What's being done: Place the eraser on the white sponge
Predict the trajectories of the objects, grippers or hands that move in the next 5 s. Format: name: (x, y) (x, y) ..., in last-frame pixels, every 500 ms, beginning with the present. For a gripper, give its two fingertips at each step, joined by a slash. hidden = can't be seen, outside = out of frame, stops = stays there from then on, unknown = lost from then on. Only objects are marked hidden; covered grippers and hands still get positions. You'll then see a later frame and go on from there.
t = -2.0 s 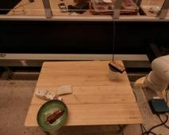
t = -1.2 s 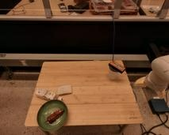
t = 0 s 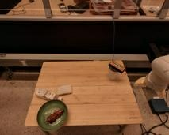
robot's right gripper: (160, 96)/(136, 86) (157, 90)/(133, 82) (147, 78)/(125, 76) (147, 69)/(126, 69) (143, 55)/(124, 57) (136, 56)/(120, 62) (128, 57)/(113, 64) (124, 58)/(110, 65) (125, 60)/(111, 67) (124, 61)/(111, 68) (121, 64)/(113, 68)

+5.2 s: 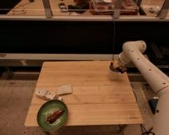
black and orange eraser: (119, 67) (122, 62) (113, 60) (102, 63) (92, 67) (81, 72) (62, 75) (60, 83) (59, 88) (60, 88) (61, 87)
robot's right gripper: (120, 65)/(114, 68) (122, 61)/(117, 63) (113, 57)/(112, 58) (89, 68)/(87, 69) (83, 73)/(82, 74) (81, 72)/(80, 74) (60, 75)/(59, 77) (58, 82)/(57, 84) (58, 88)/(57, 90) (58, 88)/(57, 90) (59, 87)/(58, 89)

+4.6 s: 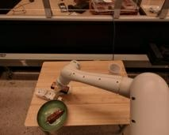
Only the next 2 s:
robot's right gripper: (58, 88)/(57, 89) (60, 87)/(59, 89) (61, 86)/(59, 88) (63, 83)/(57, 92) (64, 82)/(58, 92)

